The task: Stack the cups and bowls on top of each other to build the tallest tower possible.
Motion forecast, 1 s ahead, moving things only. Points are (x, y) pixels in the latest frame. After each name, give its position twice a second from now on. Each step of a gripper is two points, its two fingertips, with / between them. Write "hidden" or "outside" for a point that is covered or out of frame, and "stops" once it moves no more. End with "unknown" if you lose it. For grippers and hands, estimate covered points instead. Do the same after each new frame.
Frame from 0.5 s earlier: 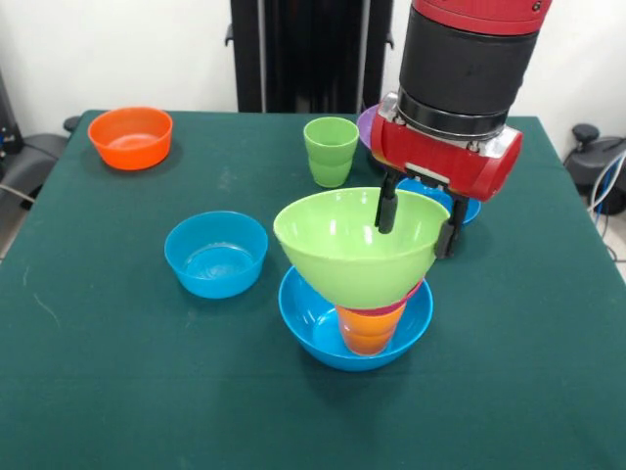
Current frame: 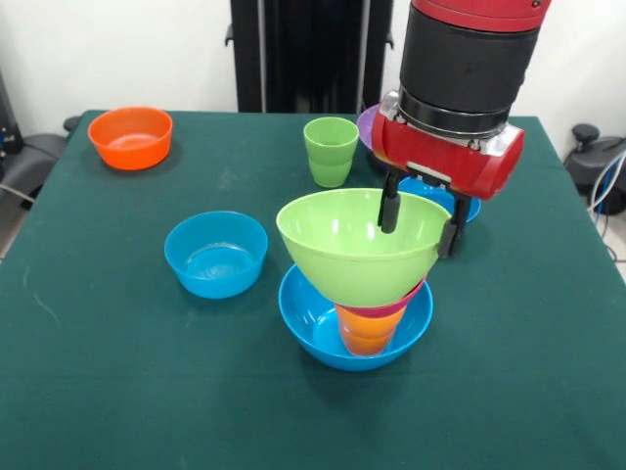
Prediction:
gripper: (441, 254)/(397, 235) (446, 252)/(402, 232) (435, 236)/(391, 216)

